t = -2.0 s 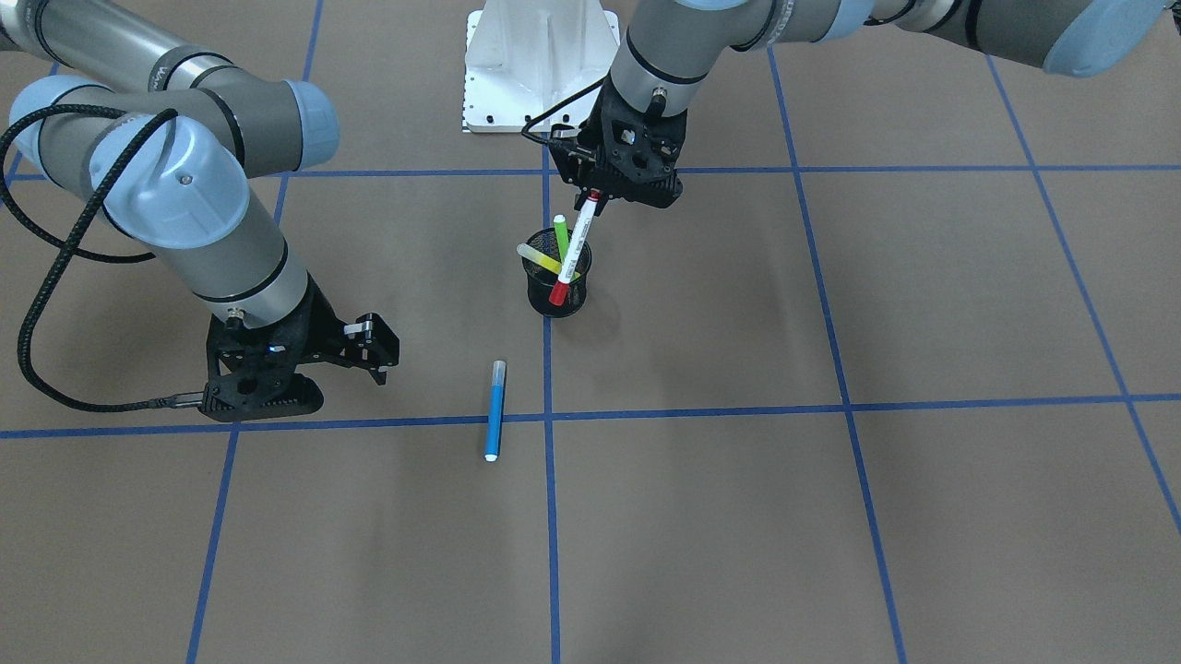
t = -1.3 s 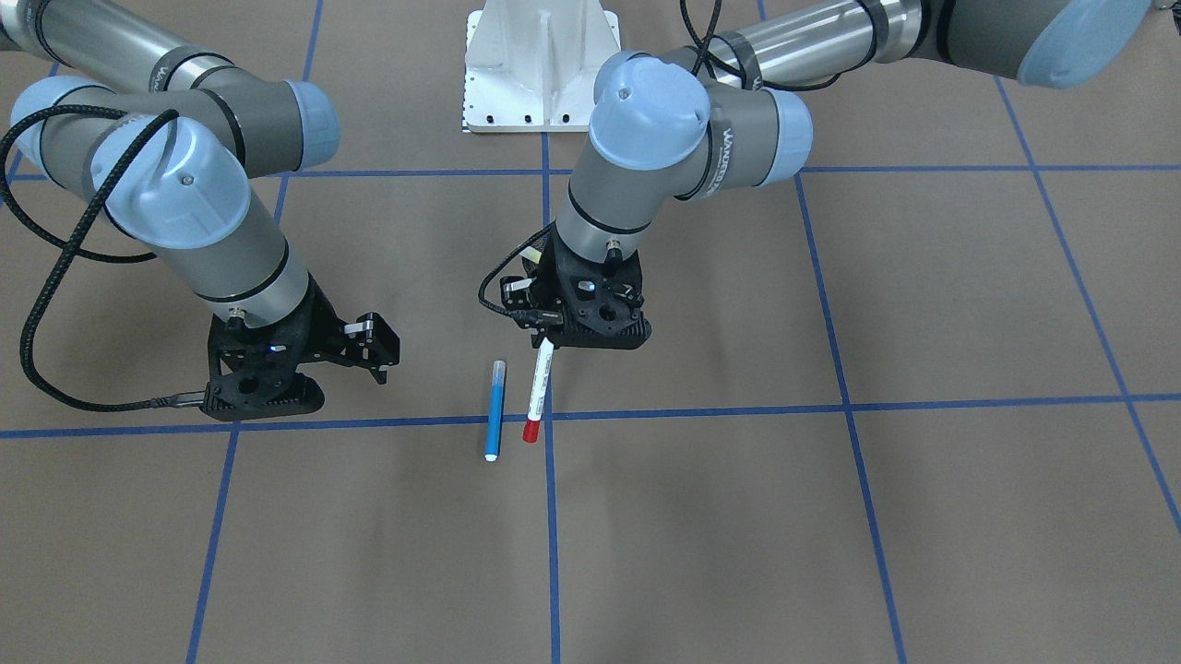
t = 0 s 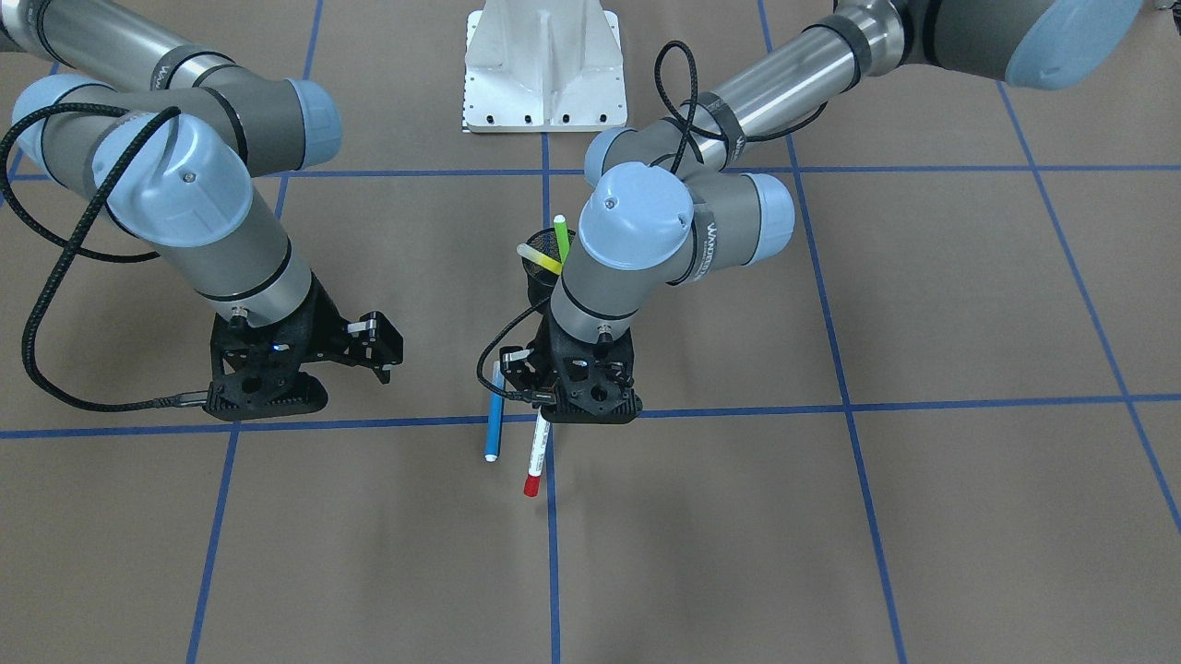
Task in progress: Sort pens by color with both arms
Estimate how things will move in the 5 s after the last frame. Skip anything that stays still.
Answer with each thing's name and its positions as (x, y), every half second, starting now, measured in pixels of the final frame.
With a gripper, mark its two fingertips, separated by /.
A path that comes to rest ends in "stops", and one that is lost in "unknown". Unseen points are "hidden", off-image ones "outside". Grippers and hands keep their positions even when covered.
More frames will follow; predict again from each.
robot's left gripper: (550, 404)/(536, 403) (546, 392)/(530, 391) (556, 381)/(520, 378) (624, 357)/(587, 353) (709, 344)/(674, 338) (765, 341)/(729, 335) (786, 334)/(750, 329) (788, 335)/(752, 329) (793, 336)/(757, 331) stops
robot's right gripper: (384, 378)/(301, 387) (385, 378)/(302, 387) (386, 377)/(303, 387) (416, 368)/(335, 374) (484, 342)/(405, 337) (552, 264)/(473, 254) (593, 226)/(518, 222) (605, 219)/(535, 218) (602, 211)/(543, 215) (587, 221)/(535, 228) (586, 224)/(541, 231)

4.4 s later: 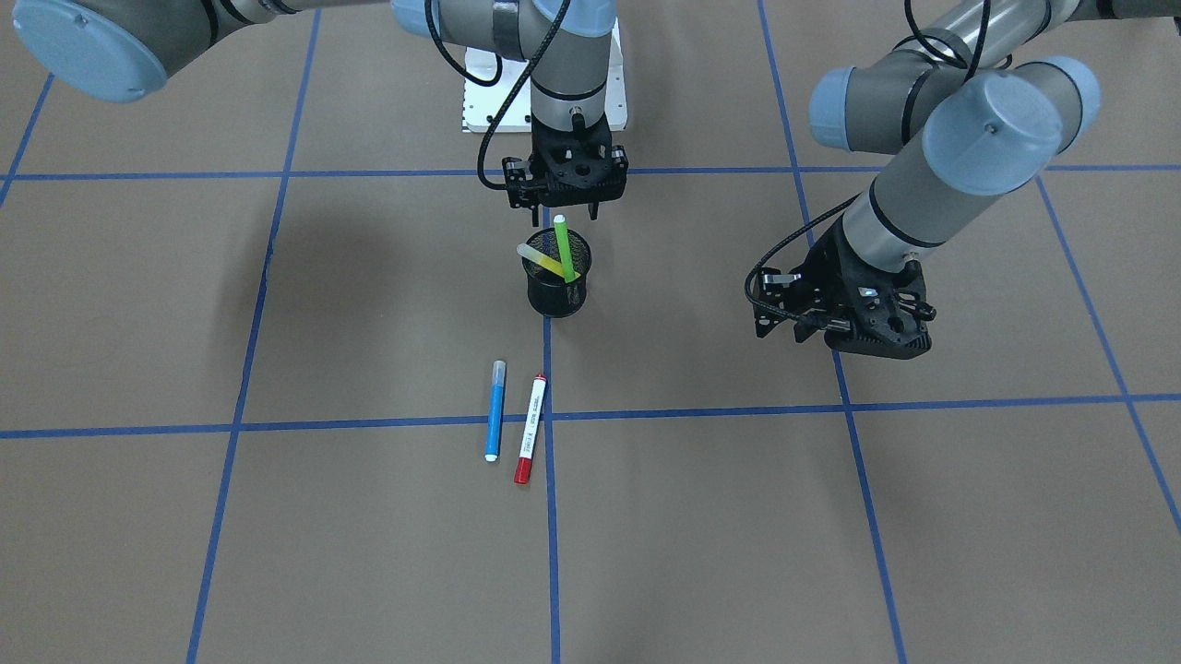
green highlighter: (565, 258) (565, 258) (565, 258) (565, 258) (566, 258) (568, 258) (569, 256) (572, 248) (572, 274) (572, 303) (582, 349)
robot's right gripper: (588, 220)/(536, 227) (586, 223)/(539, 231) (583, 226)/(545, 232) (578, 228)/(547, 233) (575, 228)/(552, 232) (571, 228)/(558, 230) (575, 220)/(562, 223) (568, 203)/(554, 206) (550, 175)/(536, 178) (560, 231)/(544, 234) (590, 323)/(574, 325)

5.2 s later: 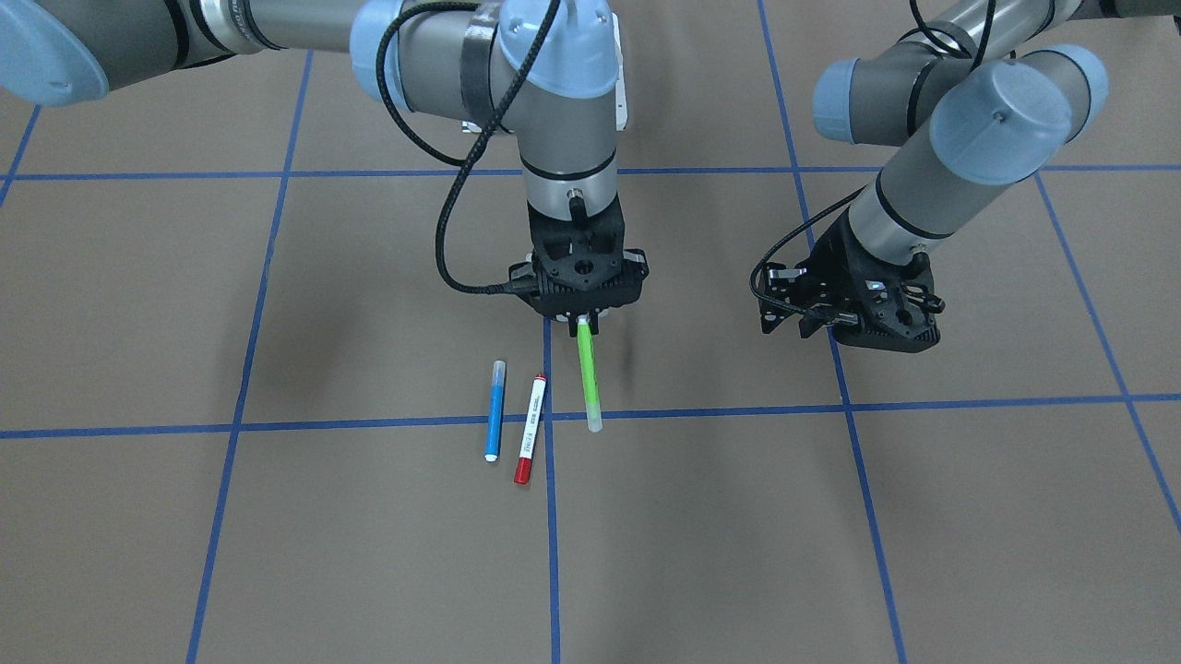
green highlighter: (589, 374) (587, 396) (585, 418) (616, 422) (657, 419) stops
robot's left gripper: (803, 327)/(768, 323) (804, 323)/(769, 319) (804, 322)/(768, 317) (800, 319)/(764, 314) (779, 313)/(743, 312) (695, 287)/(658, 284) (630, 263)/(595, 254) (583, 265)/(549, 255) (560, 261)/(527, 252) (547, 254)/(516, 244) (548, 261)/(517, 252)
robot's right gripper: (595, 360)/(579, 362) (585, 402)/(570, 403) (588, 400)/(570, 402) (609, 379)/(543, 388) (521, 336)/(444, 354) (401, 319)/(321, 342) (334, 328)/(250, 349) (256, 327)/(168, 350) stops

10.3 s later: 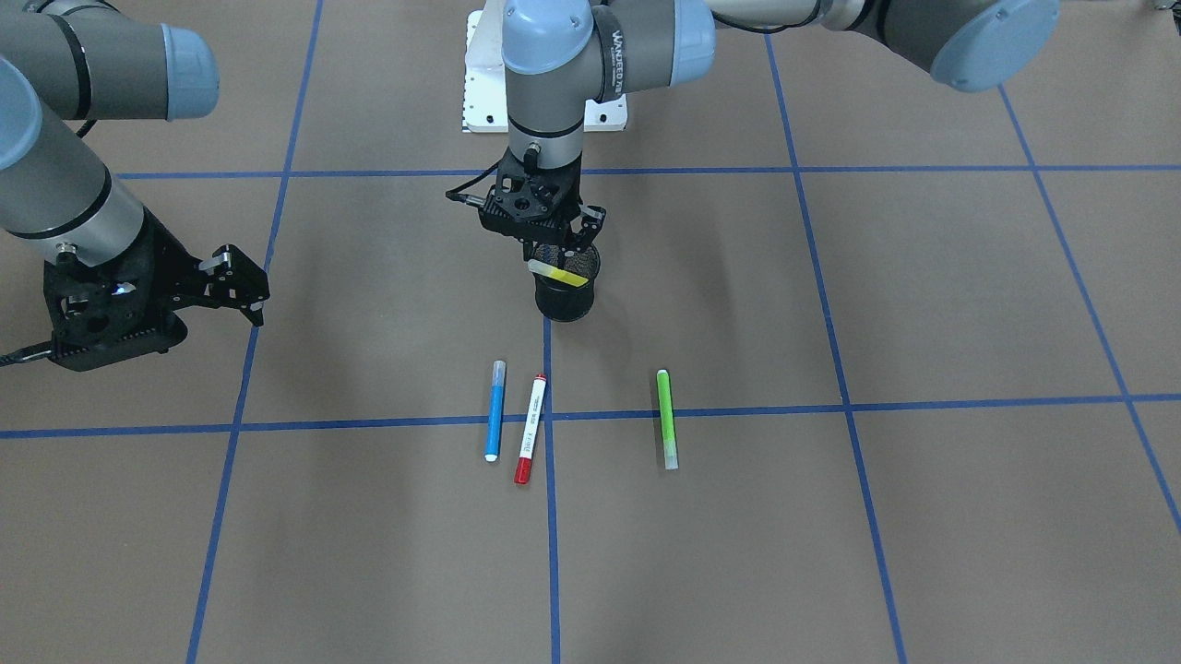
yellow highlighter: (559, 273) (561, 276) (563, 279) (563, 280) (563, 280) (564, 278) (564, 277) (598, 292) (640, 311) (679, 334) (702, 367)
robot's left gripper: (560, 266)/(529, 259) (562, 271)/(530, 264) (565, 280)/(535, 273) (568, 294)/(537, 286) (567, 296)/(537, 288) (564, 295)/(544, 290) (556, 286)/(544, 283) (560, 269)/(546, 266) (606, 286)/(589, 283) (732, 392)/(715, 390) (773, 453)/(758, 452)

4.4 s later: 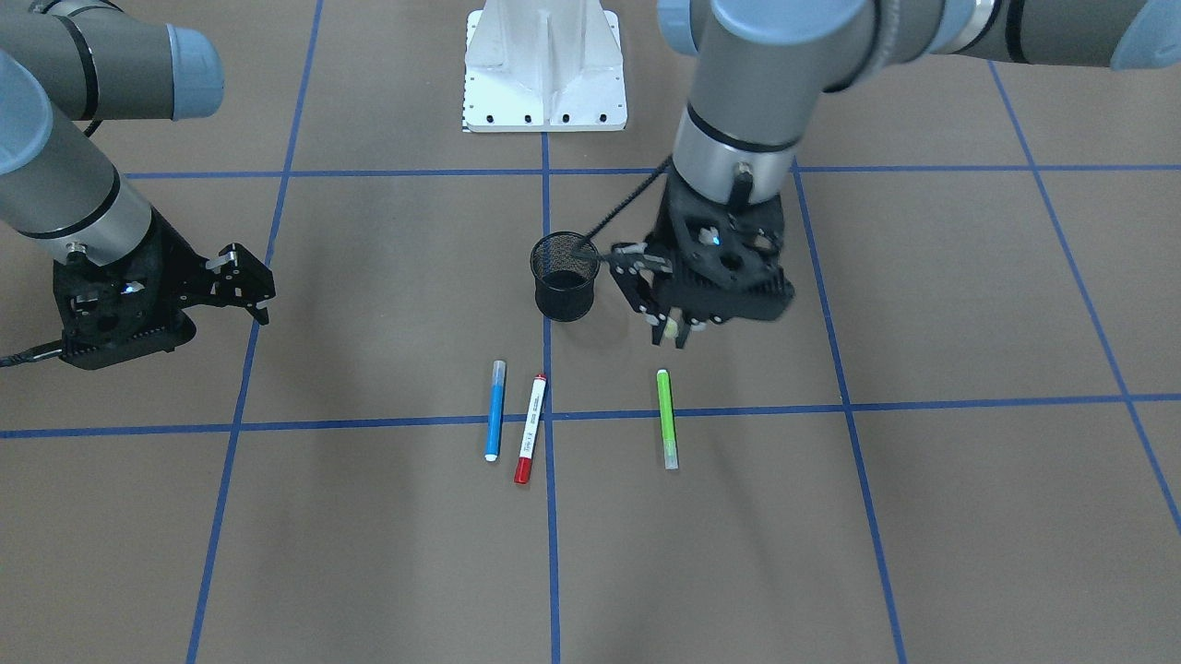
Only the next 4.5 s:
yellow highlighter: (674, 326) (697, 360) (720, 393) (737, 420) (721, 414) (705, 408) stops
robot's left gripper: (703, 367)/(686, 365) (770, 445)/(754, 444) (768, 455)/(753, 454) (725, 425)/(712, 424) (720, 421)/(704, 420) (742, 430)/(703, 428) (930, 418)/(852, 409) outside/(1094, 371) outside outside
robot's right gripper: (264, 320)/(177, 346) (266, 319)/(179, 345) (267, 317)/(180, 343) (266, 315)/(179, 341) (267, 312)/(180, 338) (265, 314)/(178, 340) (215, 335)/(120, 357) (101, 414)/outside outside outside

